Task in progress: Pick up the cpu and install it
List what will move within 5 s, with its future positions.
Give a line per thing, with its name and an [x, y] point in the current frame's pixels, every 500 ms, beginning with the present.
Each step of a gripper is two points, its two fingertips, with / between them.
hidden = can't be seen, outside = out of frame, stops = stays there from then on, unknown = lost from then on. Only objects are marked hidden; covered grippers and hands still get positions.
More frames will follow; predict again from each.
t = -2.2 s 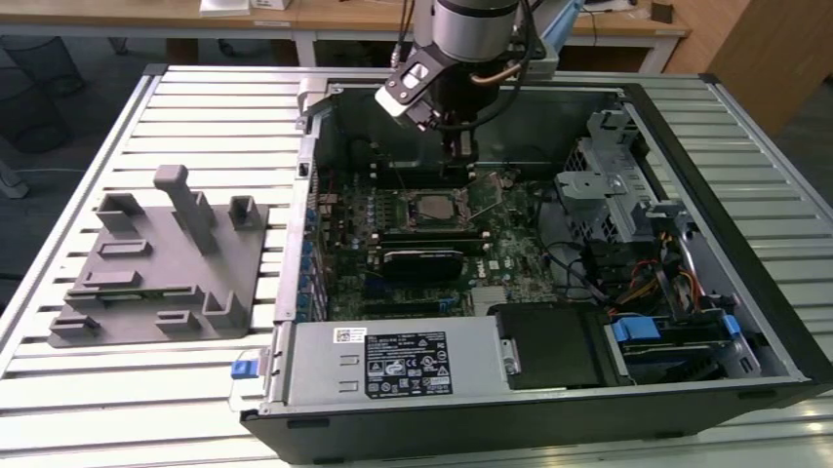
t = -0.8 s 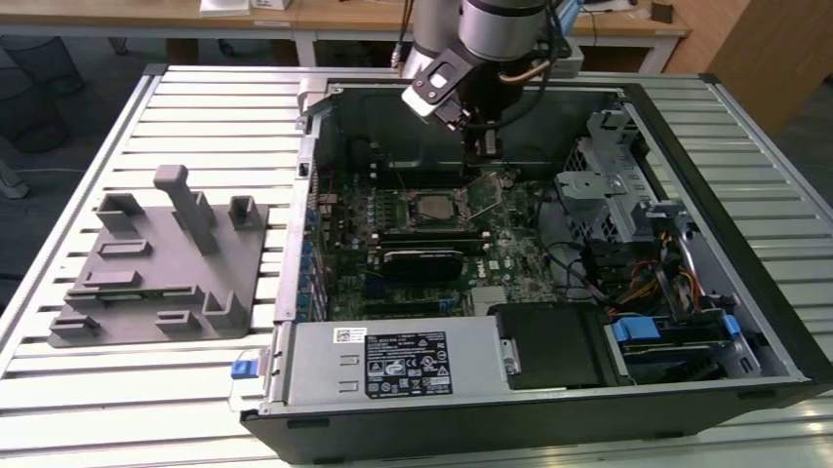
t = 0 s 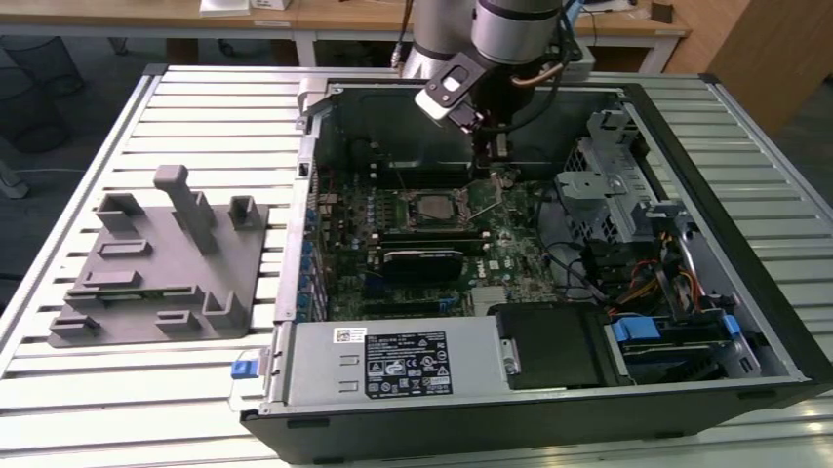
gripper: [478, 189]/[478, 189] [481, 190]/[481, 189] [486, 190]/[485, 190] [490, 190]/[490, 190] [491, 191]/[491, 190] [491, 191]/[491, 190] [492, 191]/[491, 190] [493, 191]/[493, 190] stops

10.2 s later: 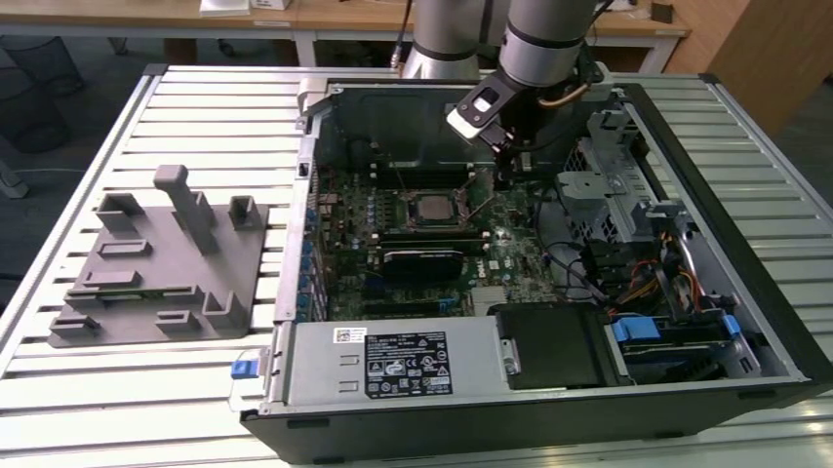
metal CPU socket lever: [484, 200] [481, 199] [478, 198] [475, 197] [471, 196] [462, 195] [456, 196] [450, 198] [447, 200] stops
gripper: [500, 199]/[500, 199] [499, 199]/[499, 199] [496, 199]/[496, 199] [491, 200]/[491, 199] [485, 200]/[484, 200] [474, 201]/[474, 201] [463, 202]/[463, 201] [453, 203]/[453, 203] [443, 206]/[443, 206] [436, 208]/[436, 207] [435, 208]/[435, 208]

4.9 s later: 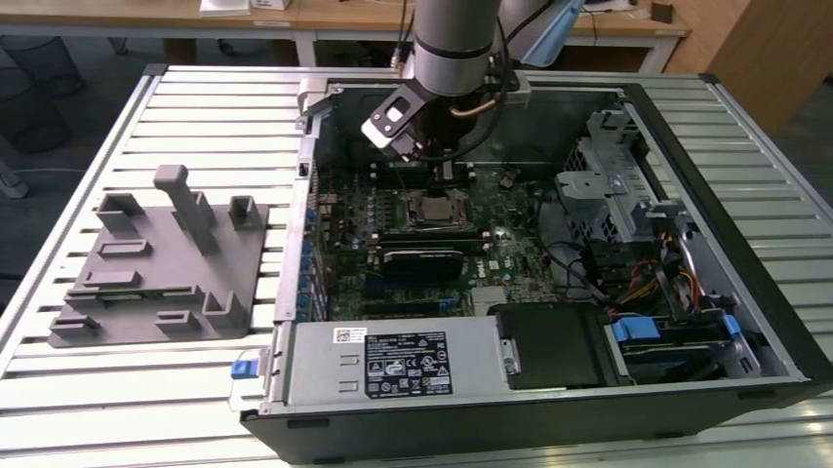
metal CPU socket lever: [442, 203] [442, 203] [442, 203] [440, 205] [439, 207] [438, 210] [437, 212] [437, 215] stops
gripper: [435, 208]/[435, 208] [434, 208]/[434, 208] [433, 209]/[433, 208] [430, 210]/[430, 210] [428, 211]/[428, 211] [426, 213]/[426, 213] [423, 215]/[423, 215] stops

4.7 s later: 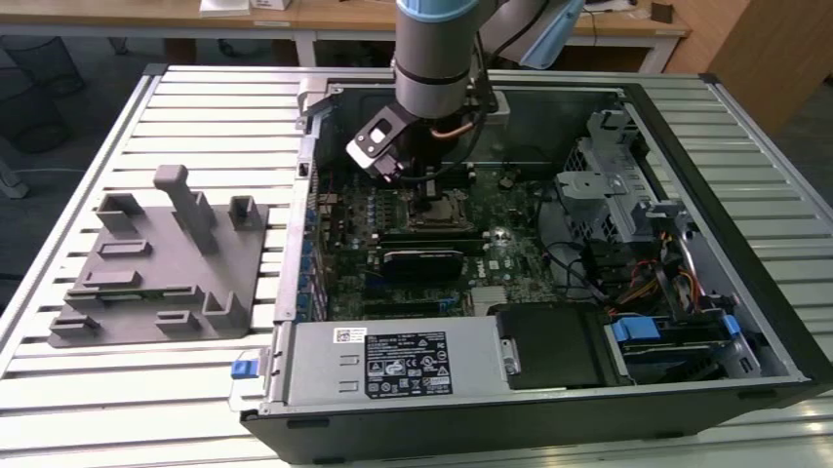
gripper: [421, 221]/[421, 220] [423, 221]/[423, 220] [425, 220]/[425, 220] [425, 217]/[425, 216] [426, 211]/[426, 211] [429, 212]/[429, 212] [434, 212]/[434, 212] [437, 212]/[437, 212] stops

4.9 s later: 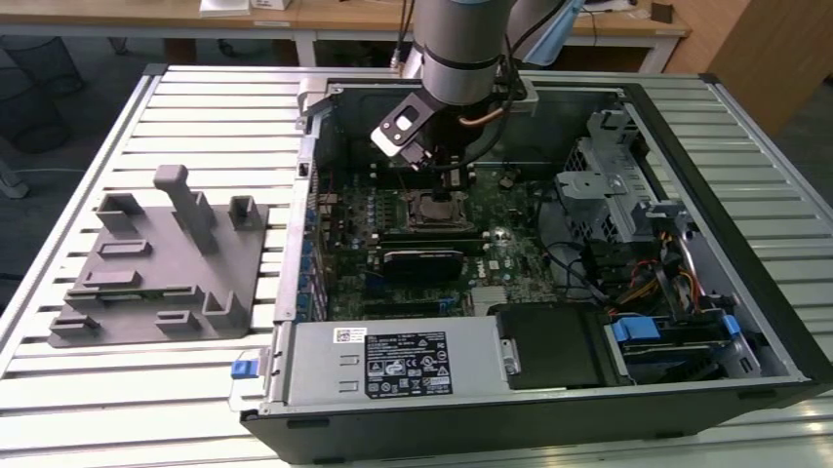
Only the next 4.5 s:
gripper: [441, 212]/[441, 211] [441, 212]/[441, 211] [441, 210]/[441, 209] [442, 203]/[442, 202] [443, 197]/[443, 196] [444, 189]/[444, 189] stops

